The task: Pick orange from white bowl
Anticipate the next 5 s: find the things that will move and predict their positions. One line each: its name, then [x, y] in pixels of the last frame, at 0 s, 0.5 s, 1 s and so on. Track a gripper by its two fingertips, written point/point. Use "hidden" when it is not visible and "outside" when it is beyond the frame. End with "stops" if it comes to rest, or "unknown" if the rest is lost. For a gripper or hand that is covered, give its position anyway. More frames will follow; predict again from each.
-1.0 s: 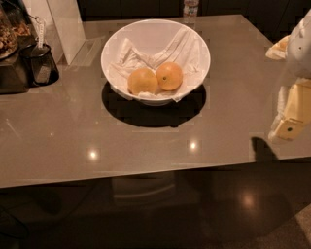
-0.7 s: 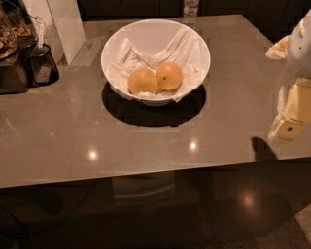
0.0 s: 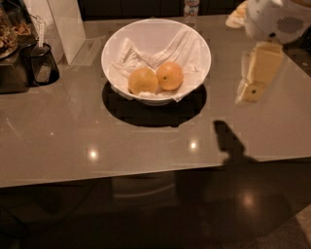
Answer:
robot gripper with yellow fingers: [227, 23]/[241, 103] [200, 8]/[218, 83] [195, 11]/[212, 80] [189, 18]/[205, 77] [186, 30]/[198, 77] [182, 39]/[192, 79] [176, 43]/[188, 83] [170, 48]/[181, 86] [164, 53]/[173, 89] [164, 61]/[171, 90] [166, 64]/[172, 91]

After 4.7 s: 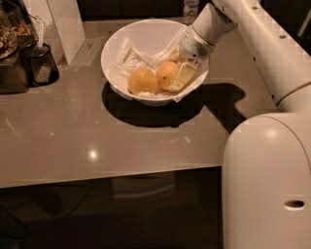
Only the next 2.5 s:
orange with dark stem spot: [169, 76] [170, 76] [172, 75] [177, 72] [184, 67] [197, 75]
yellowish orange: [143, 82] [144, 82] [145, 83] [146, 84] [149, 85] [149, 85]
robot gripper with yellow fingers: [165, 63]/[172, 90] [167, 65]/[172, 91] [169, 64]/[175, 90] [173, 61]/[180, 88] [180, 54]/[188, 84] [190, 62]/[201, 95]

